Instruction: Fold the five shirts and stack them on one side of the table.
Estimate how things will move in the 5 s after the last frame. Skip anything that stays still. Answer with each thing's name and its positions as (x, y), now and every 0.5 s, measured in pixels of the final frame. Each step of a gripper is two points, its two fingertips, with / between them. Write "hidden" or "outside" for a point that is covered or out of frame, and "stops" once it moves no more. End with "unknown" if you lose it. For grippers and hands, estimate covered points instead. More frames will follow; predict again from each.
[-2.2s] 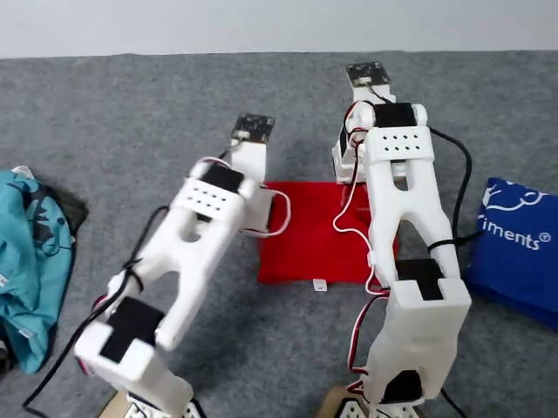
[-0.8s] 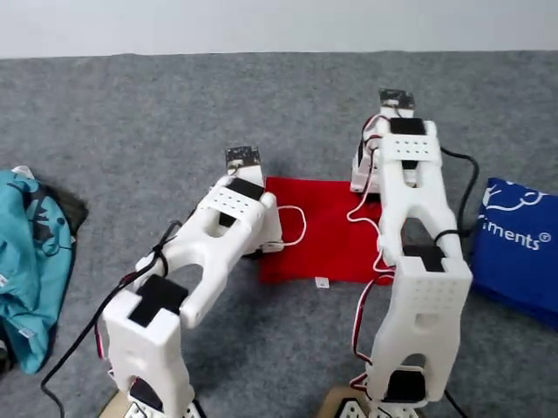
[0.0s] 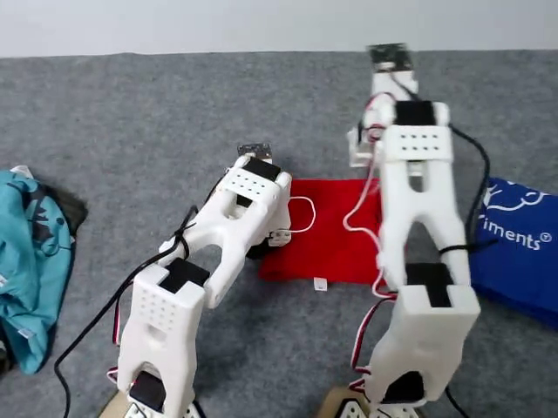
folded red shirt: (330, 233) (330, 233) (330, 233) (330, 233) (330, 233) (329, 233) (328, 231) (329, 225) (335, 221) stops
left gripper: (268, 252)/(254, 256) (268, 252)/(254, 256) (268, 252)/(254, 256) (250, 205)/(234, 207) (154, 186)/(134, 194) (60, 184)/(37, 198) (48, 208)/(26, 218) (48, 209)/(26, 219) stops
right gripper: (387, 176)/(373, 176) (430, 200)/(415, 198) (421, 182)/(406, 180) (413, 184)/(396, 183) (408, 192)/(392, 189) (401, 199)/(384, 196) (382, 205)/(366, 203) (387, 190)/(372, 188) (400, 185)/(385, 183) (374, 175)/(358, 175) (339, 214)/(323, 217)

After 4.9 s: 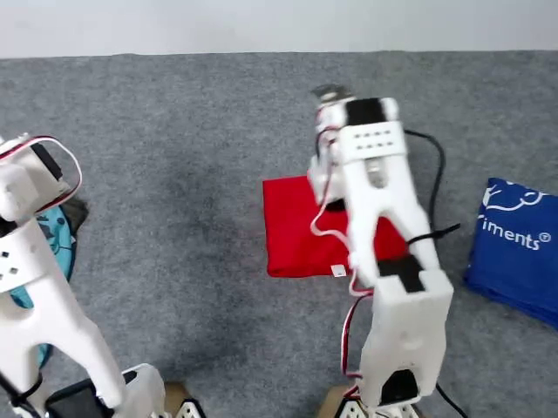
folded red shirt: (334, 222) (331, 226) (329, 227) (330, 227) (330, 228) (330, 229) (330, 229) (335, 225) (343, 203) (345, 181) (344, 181)
left gripper: (48, 209)/(26, 219) (54, 225)/(33, 237) stops
right gripper: (350, 204)/(333, 206) (298, 253)/(285, 259) (296, 246)/(282, 252) (382, 195)/(368, 199) (378, 199)/(362, 202) (374, 204)/(355, 206) (371, 210)/(350, 212) (375, 212)/(358, 213) (387, 191)/(375, 193) (394, 168)/(381, 173) (400, 154)/(380, 156)

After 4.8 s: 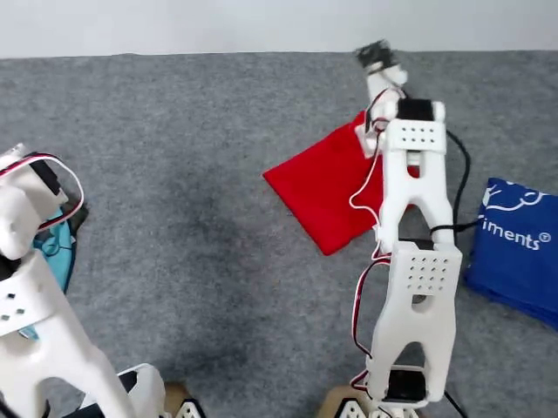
folded red shirt: (344, 181) (344, 181) (344, 181) (344, 178) (344, 170) (363, 167) (399, 171) (459, 187) (511, 210) (530, 230) (525, 241)
right gripper: (398, 159)/(380, 165) (397, 158)/(374, 155) (380, 178)/(355, 169) (362, 189)/(341, 180) (355, 181)/(345, 176) (376, 174)/(368, 171) (414, 175)/(406, 172) (476, 191)/(469, 188) (533, 215)/(526, 211) (553, 235)/(547, 230) (545, 247)/(539, 242)

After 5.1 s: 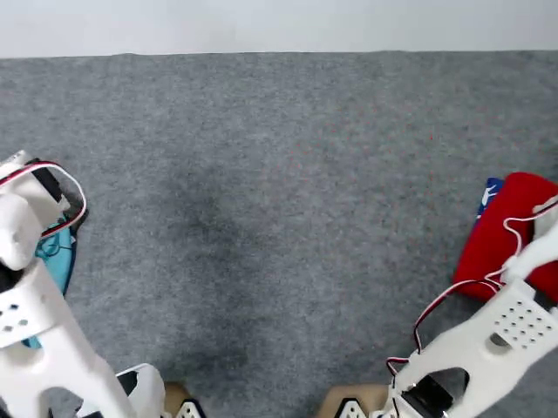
folded red shirt: (524, 244) (536, 246) (539, 248) (538, 244) (541, 241) (541, 242) (542, 242) (541, 242) (538, 243) stops
right gripper: (544, 250)/(538, 245) (556, 255)/(550, 250) (556, 257)/(553, 252) (556, 250)/(552, 245) (556, 244)/(553, 238) outside outside outside outside (553, 197)/(535, 188) (544, 208)/(528, 200)

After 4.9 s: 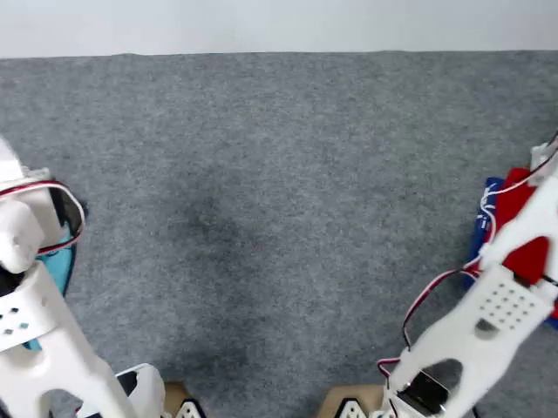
teal printed shirt: (24, 263) (24, 263) (24, 263) (25, 260) (39, 254) (103, 250) (167, 246) (204, 243) (201, 241) stops
left gripper: (59, 230)/(33, 240) (26, 233)/(2, 246) (28, 262)/(5, 266) (20, 253)/(11, 257) (36, 211)/(29, 215) (101, 195)/(93, 200) (165, 179)/(157, 185) (176, 190)/(164, 194) (105, 241)/(85, 240) (49, 283)/(23, 277) (49, 285)/(23, 280)
right gripper: (556, 197)/(542, 188) (493, 253)/(473, 246) (489, 260)/(468, 255) (493, 254)/(473, 249) (492, 245)/(473, 242) (467, 251)/(447, 251) (442, 256)/(422, 259) (401, 269)/(381, 276) (334, 293)/(316, 305) (281, 309)/(265, 325) (283, 294)/(266, 311)

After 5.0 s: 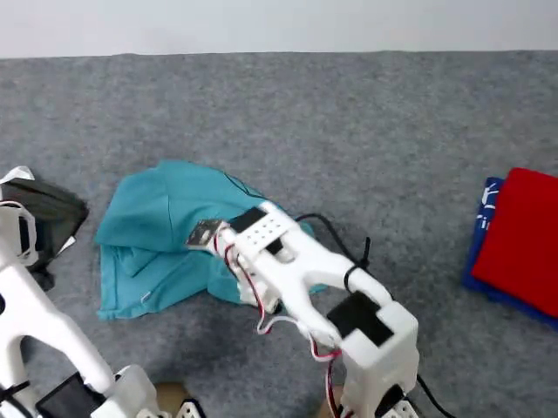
teal printed shirt: (199, 239) (199, 239) (201, 237) (202, 237) (202, 237) (205, 233) (218, 196) (248, 157) (278, 197) (283, 253) (276, 245)
left gripper: (49, 285)/(23, 280) (49, 285)/(23, 280) (106, 266)/(73, 261) (131, 310)/(98, 302) (134, 326)/(108, 319) (124, 317)/(115, 317) (89, 228)/(80, 226) (33, 106)/(35, 120) (30, 150)/(12, 127) (42, 199)/(15, 169) (107, 179)/(93, 160)
right gripper: (283, 294)/(266, 311) (280, 296)/(273, 302) (321, 244)/(314, 249) (332, 235)/(325, 240) (332, 235)/(325, 240) (345, 225)/(338, 230) (373, 171)/(366, 178) (431, 94)/(418, 106) (534, 101)/(513, 122) (549, 139)/(528, 163) (456, 134)/(443, 146)

